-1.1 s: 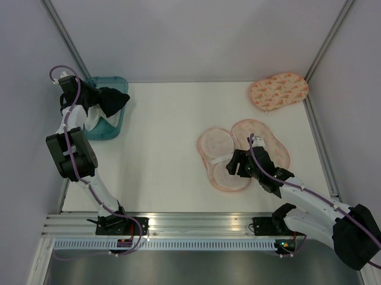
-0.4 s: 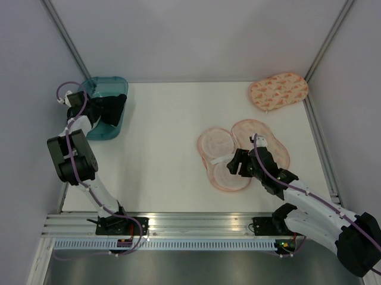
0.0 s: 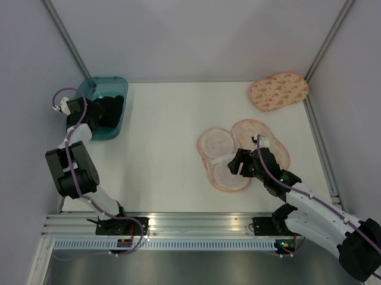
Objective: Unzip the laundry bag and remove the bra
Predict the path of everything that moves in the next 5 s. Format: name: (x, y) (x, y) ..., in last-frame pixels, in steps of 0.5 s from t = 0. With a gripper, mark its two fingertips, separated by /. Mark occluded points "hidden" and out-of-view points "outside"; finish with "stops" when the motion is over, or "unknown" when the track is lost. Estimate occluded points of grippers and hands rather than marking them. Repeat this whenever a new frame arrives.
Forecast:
peach patterned laundry bag: (242, 154) (242, 154) (242, 154) (242, 154) (236, 152) (231, 152) (219, 153) (208, 156) (205, 159) (205, 159) (201, 157)
robot's left gripper: (92, 125)/(101, 110) (126, 117)/(136, 103) (170, 147)/(182, 141) (175, 165)/(186, 160) (175, 166)/(186, 161) (174, 166)/(186, 162) (171, 169)/(183, 164) (166, 172)/(179, 166) stops
robot's right gripper: (229, 165)/(243, 166) (248, 159)/(264, 168) (273, 163)/(284, 178) (281, 168)/(287, 181) (277, 167)/(277, 167) (272, 158)/(272, 158) (227, 155)/(227, 155) (193, 183)/(193, 183) (192, 166)/(207, 158) (216, 165)/(232, 168) (214, 164)/(215, 165)

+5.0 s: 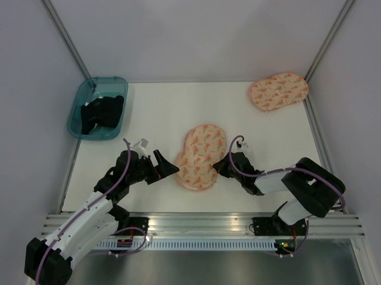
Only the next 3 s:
peach patterned laundry bag: (201, 157) (217, 146) (234, 110) (266, 78) (274, 89) (265, 95) (267, 95)
peach patterned laundry bag: (279, 91) (279, 91) (279, 91) (278, 92) (274, 92) (258, 91) (258, 91)
robot's right gripper: (214, 165)/(214, 165) (231, 147)/(231, 147) (240, 103)/(240, 103) (283, 58)/(283, 58) (276, 96)/(276, 96) (271, 94)/(284, 105) (220, 113)/(237, 115)

